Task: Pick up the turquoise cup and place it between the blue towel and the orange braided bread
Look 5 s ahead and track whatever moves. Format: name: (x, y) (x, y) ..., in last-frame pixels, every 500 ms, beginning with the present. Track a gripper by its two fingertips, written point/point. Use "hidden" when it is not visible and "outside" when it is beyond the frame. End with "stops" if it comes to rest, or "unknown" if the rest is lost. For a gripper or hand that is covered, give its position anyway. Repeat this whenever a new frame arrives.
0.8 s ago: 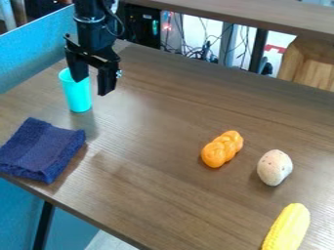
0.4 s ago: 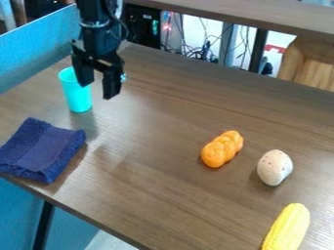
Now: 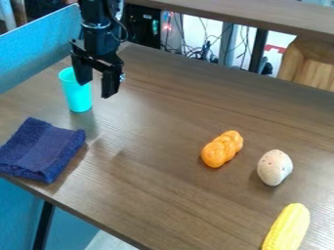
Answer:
turquoise plastic cup: (76, 89) (70, 87) (67, 86) (67, 86) (67, 86) (67, 88) (65, 85) (68, 79) (115, 108) (142, 120) (151, 123)
black robot gripper: (86, 82)/(108, 96) (81, 74)/(102, 89) (72, 66)/(94, 82) (61, 63)/(84, 78) (62, 76)/(84, 91) (67, 90)/(81, 99) (68, 90)/(74, 94) (71, 85)/(77, 89) (116, 113)/(120, 118) (144, 127)/(147, 132) (153, 131)/(157, 136)

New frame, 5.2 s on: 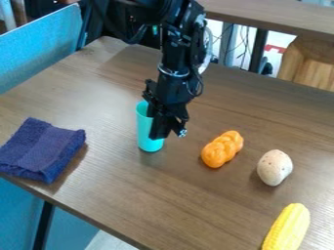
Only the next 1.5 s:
black robot gripper: (153, 133)/(157, 138) (120, 107)/(132, 114) (87, 81)/(107, 91) (61, 60)/(87, 71)

